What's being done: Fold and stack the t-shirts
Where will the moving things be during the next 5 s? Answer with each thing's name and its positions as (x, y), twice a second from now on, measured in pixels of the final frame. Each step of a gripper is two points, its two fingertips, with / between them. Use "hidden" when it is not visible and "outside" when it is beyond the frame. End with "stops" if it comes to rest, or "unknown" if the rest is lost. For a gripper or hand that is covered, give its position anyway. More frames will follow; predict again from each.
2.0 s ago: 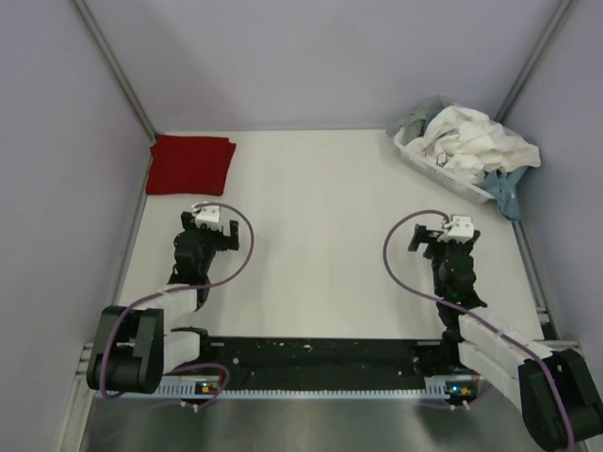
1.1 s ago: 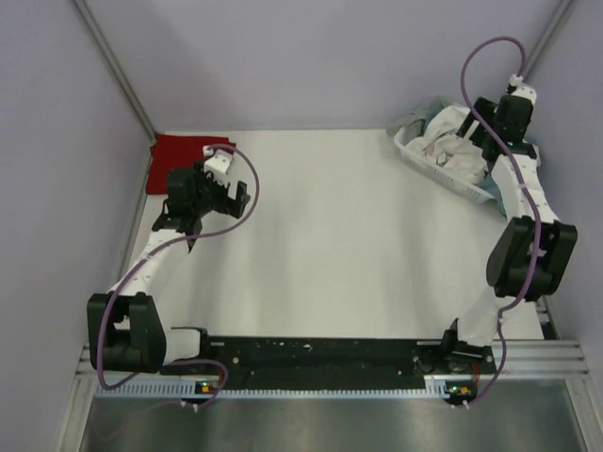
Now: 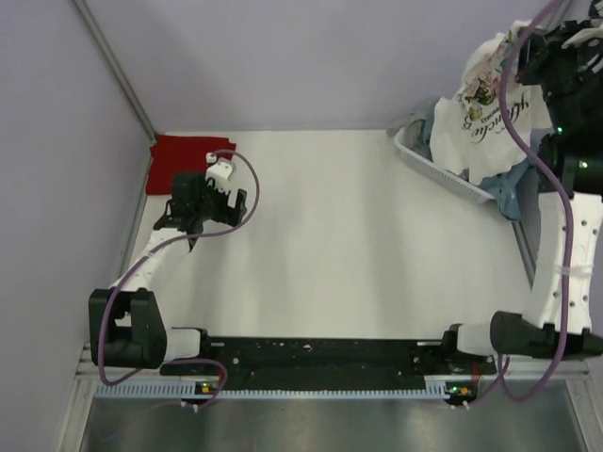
white t-shirt with floral print: (485, 111) (363, 233) (325, 224) (327, 205) (327, 205) (336, 201) (362, 213) (369, 216) (377, 217) (373, 213) (336, 233)
robot's left gripper: (219, 197)/(245, 209) (200, 191)/(230, 201) (175, 185)/(207, 195) (167, 192)/(199, 200) (148, 203)/(181, 208) (164, 204)/(194, 213) (259, 214)/(274, 241) (313, 191)/(318, 217) (330, 200)/(330, 200) (285, 168)/(285, 168) (193, 156)/(193, 156)
robot's right gripper: (521, 28)/(521, 28) (386, 105)/(386, 105) (345, 136)/(353, 130) (319, 204)/(338, 183) (306, 263)/(314, 243) (333, 241)/(333, 241) (404, 202)/(404, 202) (419, 206)/(420, 206) (428, 194)/(428, 193) (443, 157)/(444, 156) (467, 176)/(467, 175)

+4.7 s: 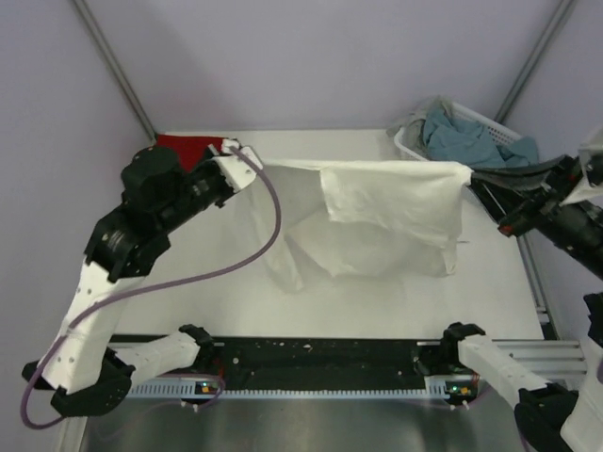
white t-shirt with floral print: (353, 217) (321, 248) (314, 242) (314, 232) (314, 232) (311, 229) (305, 222) (301, 218) (301, 218) (303, 223) (306, 233)
robot's left gripper: (245, 159)/(245, 159) (214, 155)/(214, 155) (269, 133)/(278, 152) (247, 173)/(257, 200) (214, 280)/(213, 308) (211, 293)/(211, 293) (216, 253)/(216, 253) (215, 253)/(215, 253) (214, 257)/(214, 257) stops
robot's right gripper: (461, 164)/(462, 164) (433, 148)/(433, 147) (383, 138)/(398, 136) (402, 200)/(431, 201) (406, 272)/(434, 280) (407, 272)/(408, 272) (354, 216)/(360, 216) (365, 217)/(389, 214) (353, 267)/(375, 263) (352, 300)/(352, 299) (338, 318)/(359, 309)

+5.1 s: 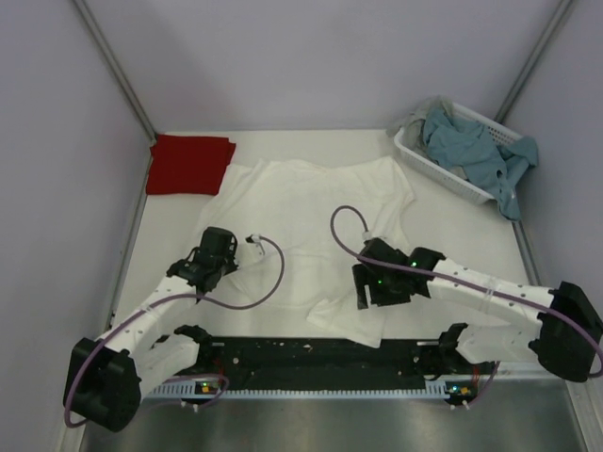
white t-shirt with floral print: (307, 236) (307, 236) (313, 223) (315, 225) (316, 225) (316, 225) (322, 221) (343, 250) (326, 201) (330, 119) (329, 170)
robot's left gripper: (211, 260)/(211, 260) (208, 263)/(208, 263) (239, 271)/(241, 285) (237, 293)/(237, 308) (235, 287)/(236, 300) (244, 290)/(245, 294) (222, 259)/(222, 259) (176, 216)/(176, 216) (185, 126)/(185, 126) (115, 26)/(115, 26) (166, 155)/(166, 155)
robot's right gripper: (359, 306)/(385, 303) (378, 310)/(379, 310) (415, 250)/(415, 250) (423, 256)/(423, 256) (425, 255)/(425, 256) (428, 254)/(428, 254) (439, 242)/(440, 242) (478, 229)/(479, 229) (408, 124)/(408, 124) (500, 29)/(501, 29) (432, 199)/(432, 199)

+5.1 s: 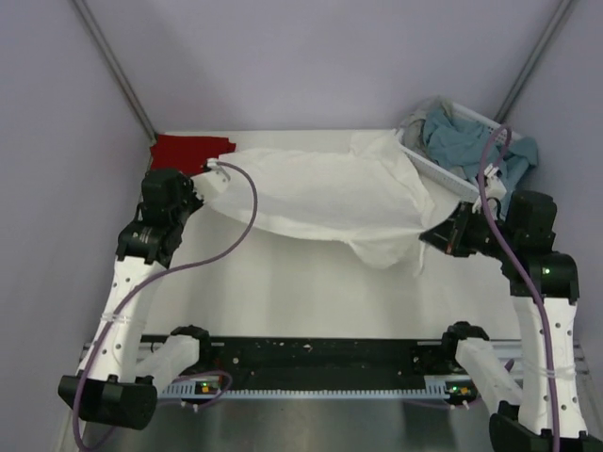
white t-shirt with floral print: (327, 197) (333, 245) (334, 240) (334, 235) (334, 234) (334, 234) (334, 234) (330, 232) (322, 229) stops
robot's left gripper: (174, 193)/(174, 193) (191, 291)/(191, 291) (209, 255)/(209, 255) (214, 242)/(214, 242) (215, 236)/(215, 236) (205, 213)/(215, 225) (220, 264)/(223, 278) (215, 281)/(215, 281) (211, 299)/(211, 299) (210, 294)/(210, 294) (204, 288)/(204, 288)
robot's right gripper: (422, 234)/(422, 234) (417, 289)/(417, 289) (425, 269)/(425, 269) (434, 259)/(434, 260) (434, 261)/(434, 261) (441, 242)/(465, 257) (430, 283)/(441, 293) (433, 267)/(433, 267) (445, 247)/(459, 256) (436, 268)/(446, 276) (451, 280)/(451, 280)

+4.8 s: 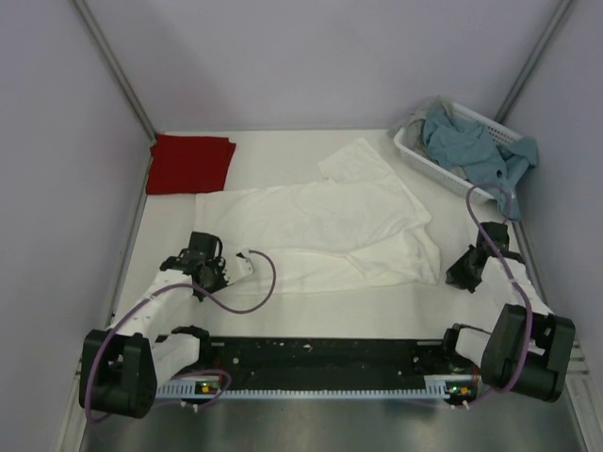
robot's left gripper: (206, 289)/(206, 289) (204, 287)/(204, 287) (204, 284)/(204, 284) (203, 282)/(203, 282) (203, 281)/(203, 281) (204, 278)/(204, 278) (204, 277)/(204, 277) (204, 277)/(204, 277) (206, 285)/(206, 287) (203, 287)/(204, 288) (203, 290)/(204, 293)
robot's right gripper: (449, 282)/(449, 282) (441, 267)/(452, 278) (427, 280)/(432, 286) (441, 284)/(441, 285) (430, 273)/(439, 286) (423, 276)/(431, 291) (428, 278)/(432, 286) (441, 285)/(441, 285) (450, 260)/(455, 267) (417, 250)/(417, 251) (427, 255)/(427, 255)

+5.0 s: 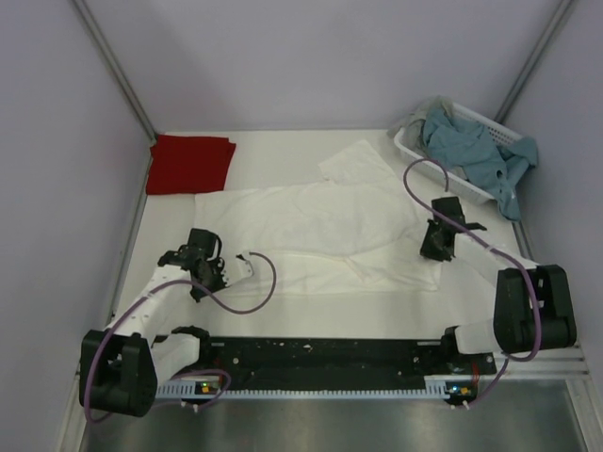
white t-shirt with floral print: (321, 229) (321, 229) (321, 229) (321, 230) (322, 233) (324, 236) (324, 237) (319, 251) (315, 257) stops
robot's left gripper: (203, 290)/(204, 293) (205, 293)/(206, 294) (206, 291)/(206, 291) (202, 296)/(202, 296) (198, 299)/(198, 299) (215, 288)/(219, 308) (220, 294)/(220, 294) (209, 308)/(209, 312) (216, 237)/(225, 259) (193, 190)/(207, 195) (189, 203)/(206, 203)
robot's right gripper: (427, 255)/(428, 255) (425, 264)/(446, 276) (433, 288)/(433, 288) (431, 283)/(432, 283) (439, 287)/(440, 287) (445, 290)/(445, 290) (446, 291)/(446, 291) (447, 294)/(452, 298) (426, 213)/(452, 229) (375, 156)/(394, 159) (363, 177)/(382, 175)

